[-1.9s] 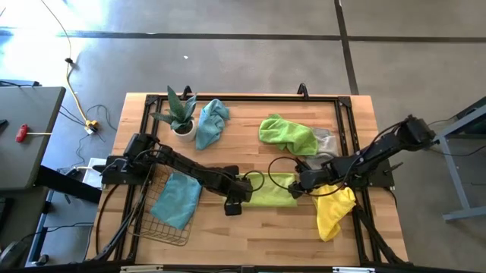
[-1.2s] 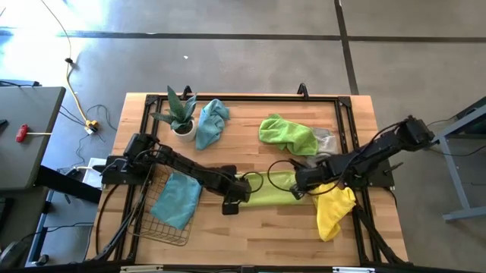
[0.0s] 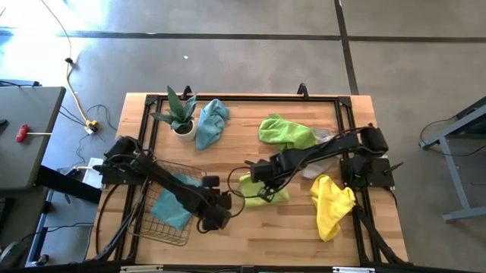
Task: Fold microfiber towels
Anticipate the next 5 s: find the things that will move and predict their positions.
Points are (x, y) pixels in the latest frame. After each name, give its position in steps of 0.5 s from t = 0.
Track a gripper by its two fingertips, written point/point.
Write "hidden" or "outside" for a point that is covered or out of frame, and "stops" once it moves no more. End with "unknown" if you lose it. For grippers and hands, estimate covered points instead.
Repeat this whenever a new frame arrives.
yellow-green microfiber towel: (265, 189) (253, 191) (252, 189) (271, 183) (272, 181) (268, 180) (278, 178) (278, 179) (277, 179) (273, 178) (270, 177)
robot's left gripper: (219, 199)/(219, 205) (213, 201)/(213, 207) (215, 199)/(215, 205) (216, 197)/(216, 203) (217, 197)/(217, 203) (229, 190)/(229, 196) (237, 189)/(237, 195) (235, 194)/(234, 200) (233, 194)/(232, 199) (233, 193)/(232, 199) (242, 190)/(241, 196)
robot's right gripper: (271, 184)/(271, 184) (253, 188)/(253, 188) (277, 176)/(277, 176) (302, 163)/(302, 163) (274, 182)/(274, 182) (287, 178)/(287, 178) (304, 166)/(304, 166) (279, 174)/(279, 174) (266, 178)/(266, 178) (260, 183)/(264, 177) (284, 180)/(288, 172)

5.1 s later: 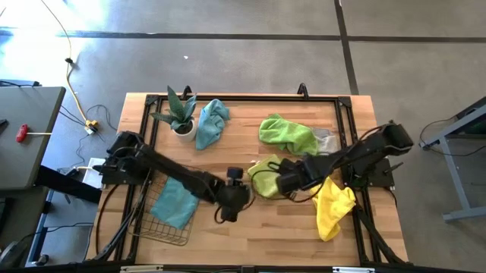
yellow-green microfiber towel: (270, 177) (270, 177) (270, 177) (270, 177) (270, 177) (270, 177) (271, 177) (272, 178) (272, 180) (271, 182) (259, 187)
robot's left gripper: (246, 190)/(245, 196) (250, 176)/(252, 180) (247, 176)/(251, 180) (243, 173)/(250, 176) (246, 175)/(253, 179) (249, 176)/(257, 180) (253, 175)/(262, 179) (255, 173)/(261, 176) (259, 175)/(259, 175) (257, 184)/(257, 184) (246, 177)/(247, 177)
robot's right gripper: (290, 178)/(294, 172) (282, 179)/(284, 173) (281, 174)/(283, 167) stops

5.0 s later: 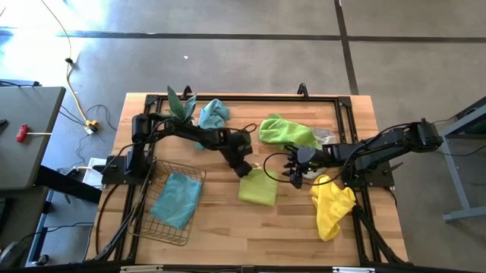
yellow-green microfiber towel: (259, 187) (260, 187) (260, 187) (260, 187) (260, 187) (261, 187) (265, 189) (269, 191) (263, 190) (247, 187) hidden
robot's left gripper: (246, 177)/(247, 177) (248, 174)/(250, 177) (238, 164)/(243, 170) (239, 172)/(248, 180) (245, 175)/(254, 182) (235, 176)/(244, 183) (249, 188)/(257, 195) (253, 186)/(256, 190) (251, 186)/(251, 187) (232, 177)/(232, 177) (221, 170)/(221, 170)

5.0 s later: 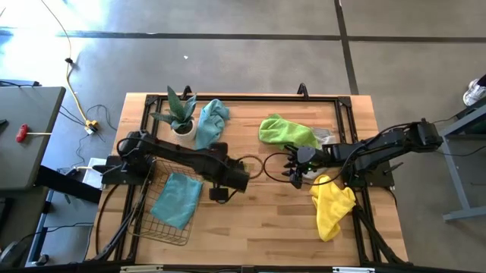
yellow-green microfiber towel: hidden hidden (204, 199) (176, 226) (162, 208) (164, 206) (166, 205) (169, 203) (174, 202) (176, 199) (178, 197)
robot's left gripper: (221, 170)/(221, 170) (214, 181)/(214, 181) (190, 200)/(190, 200) (164, 224)/(164, 224) (150, 209)/(150, 209) (153, 203)/(153, 203) (156, 207)/(156, 207) (164, 202)/(164, 202) (179, 189)/(178, 191) (182, 183)/(181, 189) (204, 172)/(208, 180)

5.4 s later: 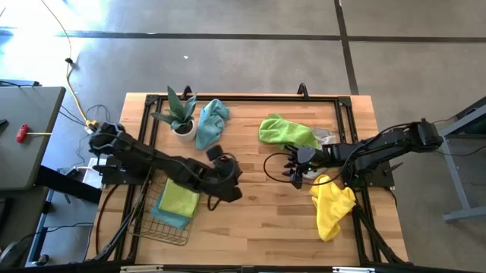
bright green microfiber towel: (288, 134) (288, 134) (288, 134) (288, 134) (288, 134) (288, 134) (288, 134) (288, 134) (280, 145) (272, 156) (268, 159)
robot's left gripper: (238, 163)/(242, 171) (237, 172)/(241, 180) (237, 166)/(241, 173) (237, 156)/(241, 164) (236, 155)/(241, 162) (236, 155)/(241, 162) (236, 155)/(241, 162) (236, 155)/(241, 162) (238, 162)/(240, 170) (264, 167)/(264, 176) (274, 166)/(276, 175)
robot's right gripper: (282, 173)/(284, 167) (282, 173)/(284, 167) (277, 150)/(280, 144) (286, 152)/(290, 147) (306, 154)/(310, 148) (309, 156)/(313, 149) (310, 153)/(312, 148) (311, 153)/(311, 153) (291, 163)/(291, 163) (286, 171)/(286, 171) (283, 172)/(283, 172)

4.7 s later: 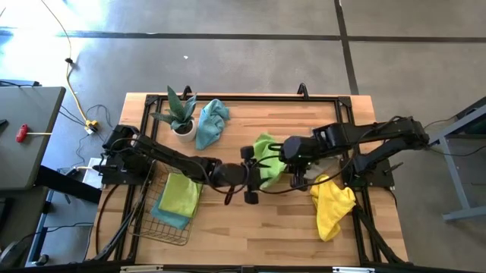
bright green microfiber towel: (269, 160) (268, 159) (267, 158) (266, 158) (265, 159) (263, 161) (259, 157) (258, 136) (257, 114) (257, 110) (258, 133)
robot's left gripper: (271, 168)/(272, 177) (273, 163)/(275, 172) (269, 169)/(272, 176) (261, 179)/(264, 187) (262, 182)/(262, 184) (248, 179)/(248, 179) (236, 156)/(236, 156) (234, 119)/(234, 119) (231, 82)/(231, 82) (238, 120)/(238, 120) (237, 191)/(237, 191)
robot's right gripper: (285, 172)/(285, 172) (280, 171)/(280, 171) (277, 161)/(277, 161) (276, 158)/(276, 158) (276, 158)/(276, 158) (282, 170)/(282, 170) (282, 167)/(282, 167) (283, 128)/(283, 128) (288, 86)/(288, 86) (294, 100)/(294, 100) (295, 187)/(295, 187)

